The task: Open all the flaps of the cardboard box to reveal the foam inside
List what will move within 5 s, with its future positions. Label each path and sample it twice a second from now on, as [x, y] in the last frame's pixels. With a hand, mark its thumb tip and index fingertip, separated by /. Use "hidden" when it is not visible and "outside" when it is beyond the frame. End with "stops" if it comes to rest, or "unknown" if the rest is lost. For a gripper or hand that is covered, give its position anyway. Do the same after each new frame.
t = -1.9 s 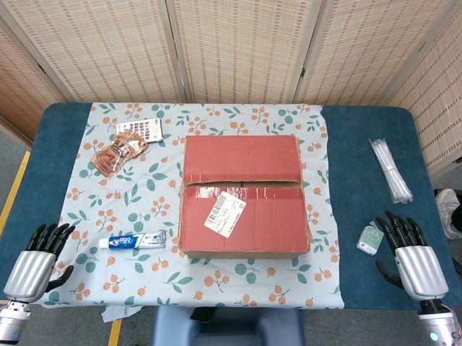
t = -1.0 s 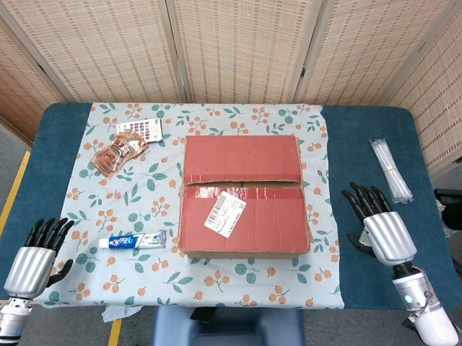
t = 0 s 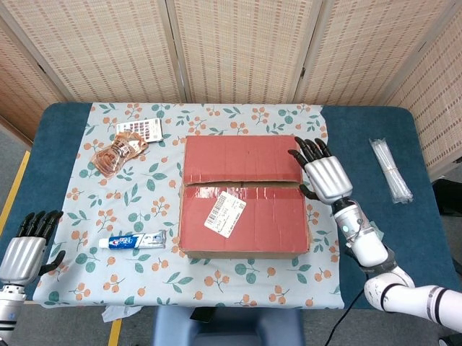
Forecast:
cardboard box with red flaps: [243, 197] [243, 197] [243, 194] [243, 183] [243, 172] [244, 197] stops
left robot hand: [64, 252]/[62, 212] [58, 249]/[55, 210] [54, 247]/[50, 208] [51, 247]/[46, 207] [49, 247]/[43, 207] [52, 247]/[48, 208] [52, 247]/[47, 207] [51, 246]/[46, 207] [51, 246]/[46, 207] [53, 246]/[48, 208] [55, 247]/[51, 209]
right robot hand: [300, 186]/[289, 151] [287, 185]/[270, 145] [284, 156]/[271, 113] [284, 120]/[279, 83] [287, 102]/[284, 63] [302, 122]/[299, 83] [296, 162]/[290, 124] [293, 183]/[288, 163] [293, 193]/[287, 180] [297, 204]/[292, 186] [303, 229]/[294, 201]

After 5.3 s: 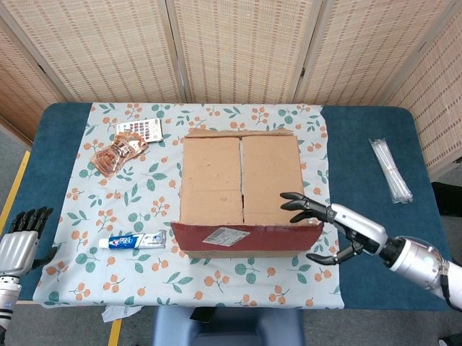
cardboard box with red flaps: [244, 196] [244, 207] [243, 213] [243, 215] [243, 215] [243, 215] [243, 215] [243, 215] [244, 214] [244, 213] [260, 207]
left robot hand: [56, 247]/[53, 209] [58, 247]/[56, 209] [57, 247]/[55, 208] [54, 246]/[50, 207] [50, 246]/[45, 206] [44, 245]/[37, 205] [43, 245]/[35, 204] [41, 244]/[33, 204] [43, 245]/[36, 204] [44, 245]/[38, 205] [47, 245]/[42, 206]
right robot hand: [307, 255]/[290, 221] [312, 296]/[300, 259] [303, 272]/[295, 246] [259, 227]/[265, 215] [229, 214]/[240, 201] [216, 209]/[227, 196] [220, 209]/[234, 198] [226, 210]/[242, 200] [243, 201]/[261, 193] [261, 191]/[283, 184] [324, 194]/[347, 192]

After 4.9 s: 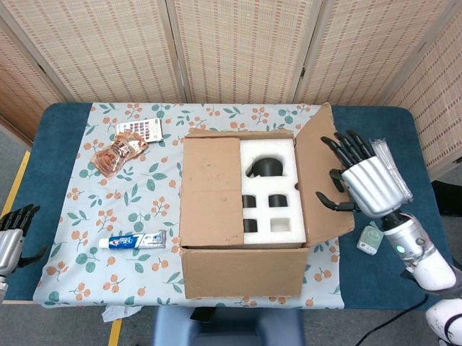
cardboard box with red flaps: [261, 206] [248, 214] [250, 214] [250, 214] [250, 214] [250, 214] [250, 214] [250, 214] [250, 213] stops
left robot hand: [46, 246]/[40, 206] [56, 237]/[53, 202] [104, 216]/[113, 203] [160, 207]/[174, 200] [202, 200]/[215, 196] [225, 191]/[234, 189] [235, 190]/[242, 188] [232, 188]/[241, 185] [227, 186]/[237, 180] [218, 178]/[228, 169] [201, 166]/[213, 154]
right robot hand: [317, 192]/[342, 191] [368, 206]/[378, 200] [391, 225]/[400, 217] [419, 230]/[427, 222] [445, 221]/[458, 215] outside outside outside outside outside outside

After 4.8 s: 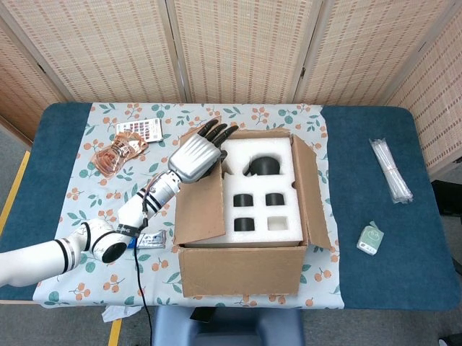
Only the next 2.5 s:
cardboard box with red flaps: [248, 211] [248, 211] [242, 209] [238, 208] [244, 212] [242, 212]
left robot hand: [212, 171]/[222, 161] [190, 161]/[203, 147] [161, 152]/[176, 132] [120, 148]/[134, 120] [77, 172]/[84, 140] [53, 208]/[53, 172]
right robot hand: outside outside [444, 217]/[452, 204] [437, 216]/[441, 207] [423, 212]/[427, 198] [411, 208]/[416, 185]

